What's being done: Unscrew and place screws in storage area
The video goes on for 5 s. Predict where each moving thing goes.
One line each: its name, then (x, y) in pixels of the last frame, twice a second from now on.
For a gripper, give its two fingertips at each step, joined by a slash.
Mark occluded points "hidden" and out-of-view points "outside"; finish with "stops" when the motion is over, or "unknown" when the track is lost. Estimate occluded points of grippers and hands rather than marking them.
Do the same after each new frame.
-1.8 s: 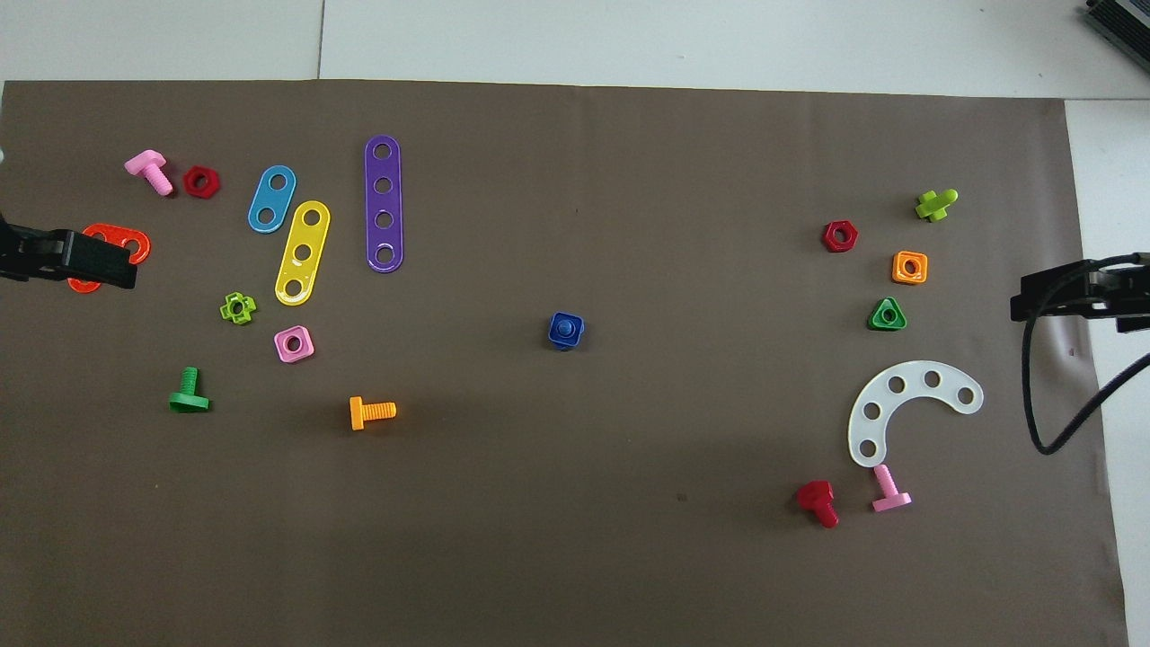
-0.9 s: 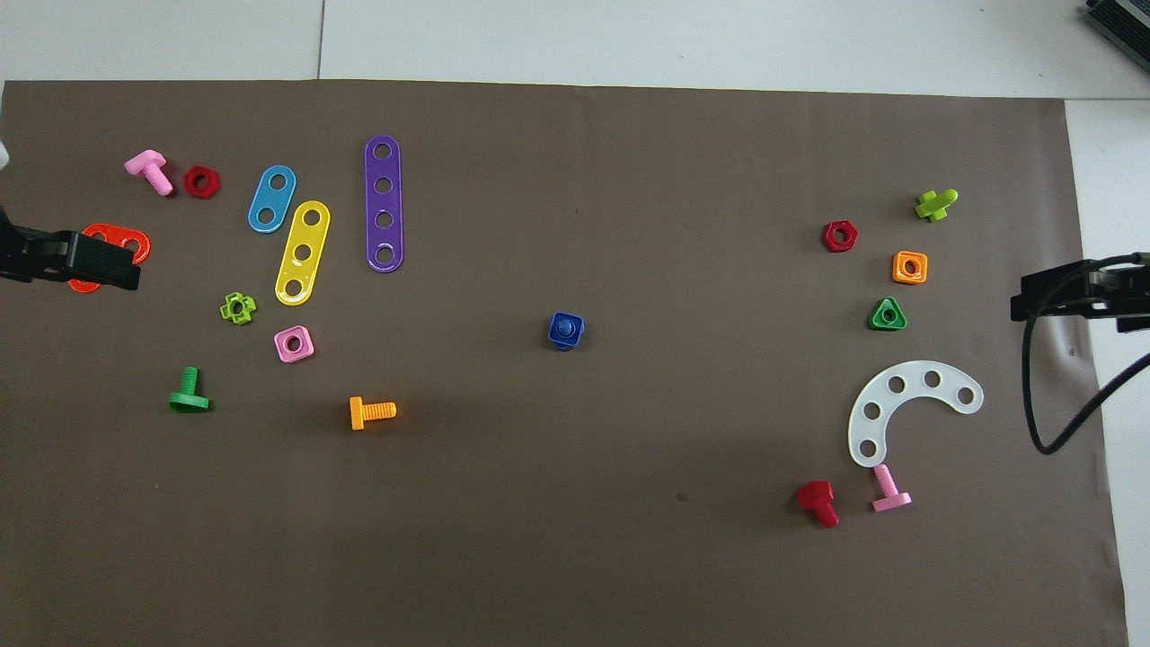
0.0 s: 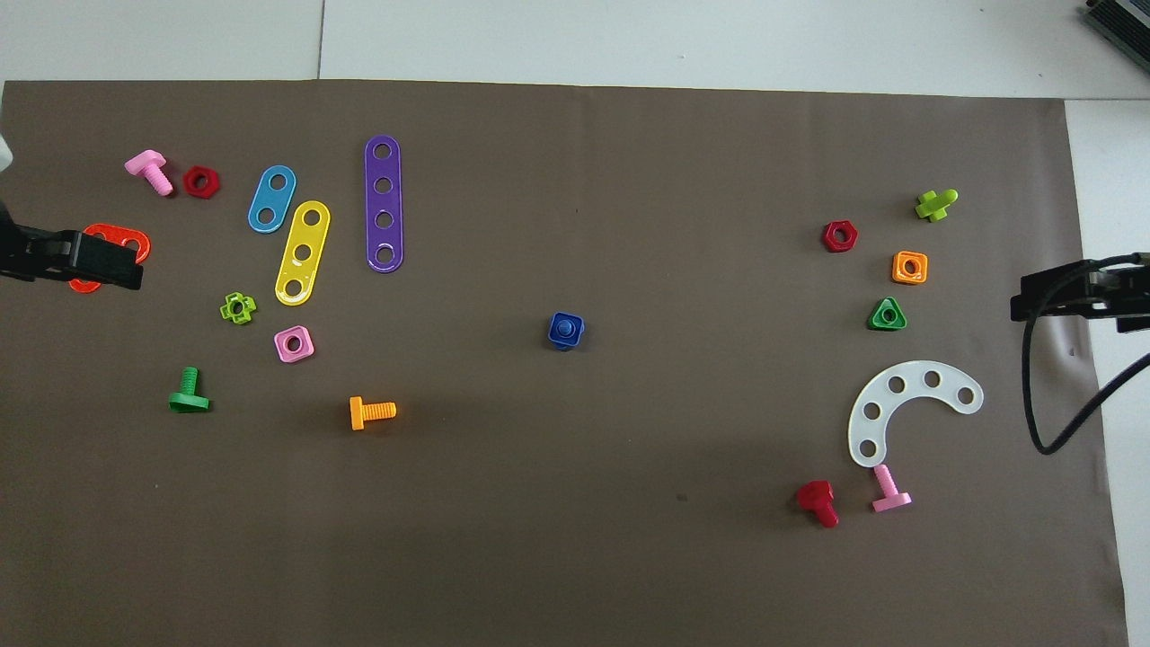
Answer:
robot's left gripper: (129, 275)/(28, 269) (129, 273)/(29, 267) (143, 267)/(42, 260) (235, 268)/(139, 257) (357, 272)/(270, 260) (458, 279)/(380, 264) (518, 299)/(444, 287) (565, 315)/(497, 305) (584, 321)/(520, 312) (586, 324)/(530, 316) (585, 329)/(539, 322)

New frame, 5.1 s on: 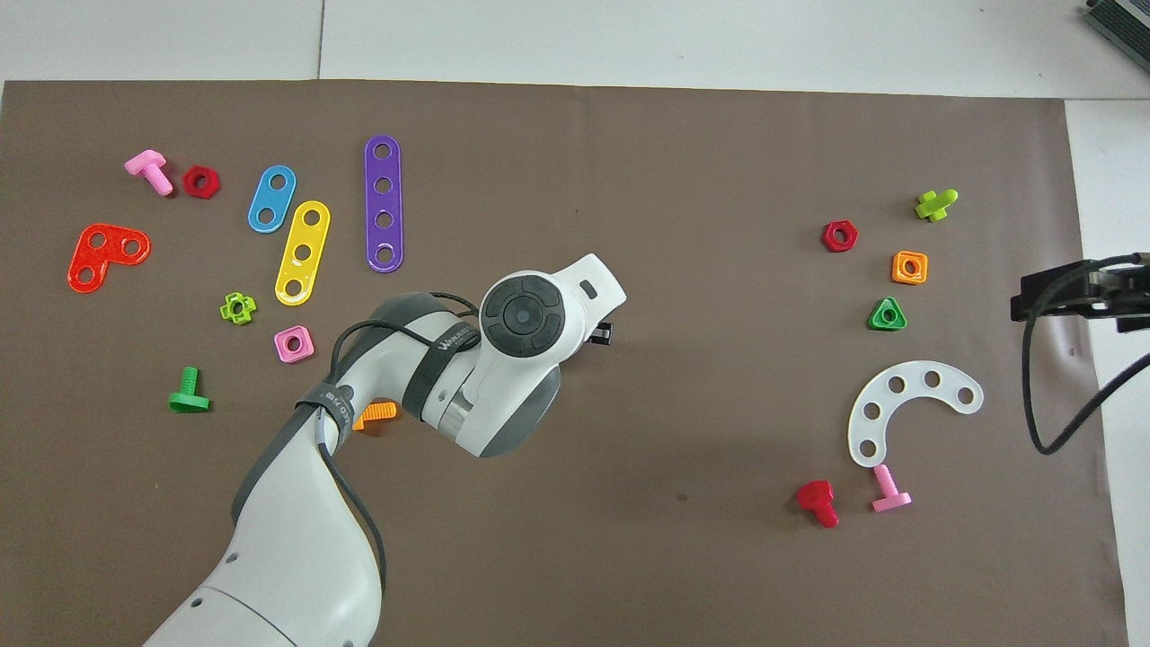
blue square nut: hidden hidden hidden (505, 311) (454, 308) (390, 314) (367, 323) stops
robot's left gripper: (584, 328)/(540, 323) (578, 325)/(548, 322) (581, 315)/(549, 312) (555, 307)/(522, 305) (454, 298)/(421, 300) (395, 306)/(365, 308) (380, 315)/(338, 317) (358, 286)/(292, 287) (247, 229)/(164, 226) (101, 242)/(0, 235) (109, 291)/(7, 283)
robot's right gripper: (1119, 319)/(1020, 308) (1119, 319)/(1020, 308) (1119, 319)/(1020, 308) (1119, 319)/(1020, 308) (1119, 319)/(1020, 309) (1031, 306)/(933, 305) (818, 281)/(733, 281) (635, 291)/(564, 292) (596, 299)/(533, 305) (589, 308)/(545, 312) (585, 311)/(552, 315)

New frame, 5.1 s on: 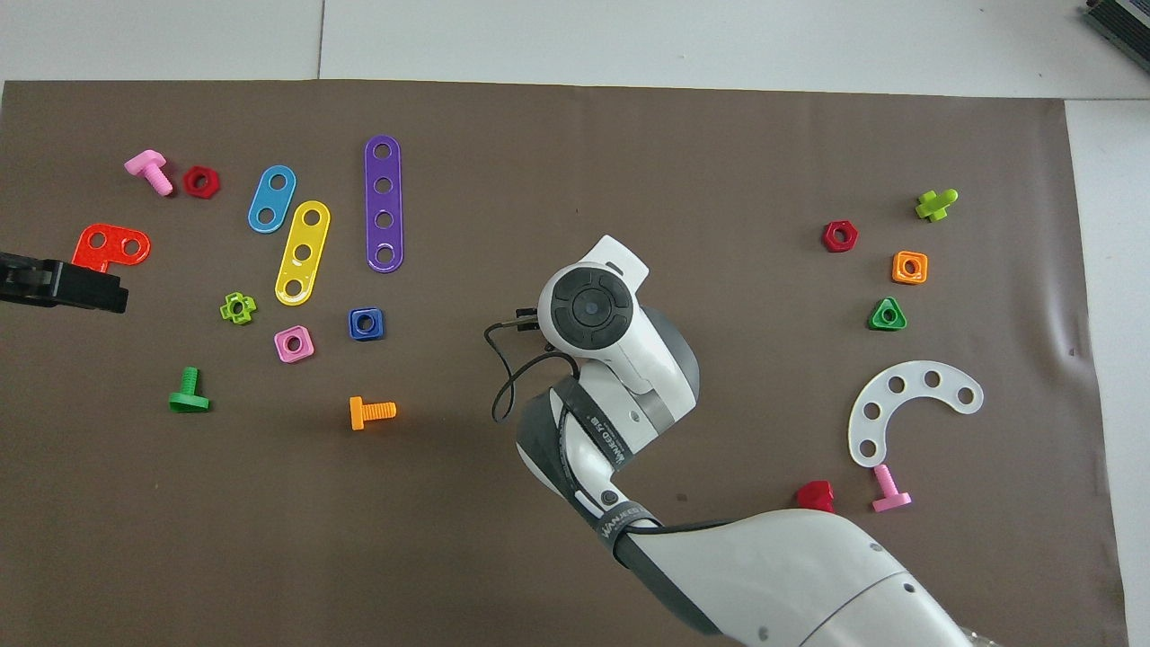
blue triangular-head screw: hidden hidden hidden hidden (699, 276) (809, 298) (822, 324) stops
robot's right gripper: (585, 312)/(552, 315) (585, 312)/(552, 316) (582, 312)/(554, 315) (578, 312)/(565, 313) (706, 259)/(691, 258) (816, 283)/(803, 282) (829, 312)/(817, 311) (850, 309)/(809, 305) (920, 269)/(848, 260) (1064, 292)/(974, 276) (1101, 313)/(1003, 304)

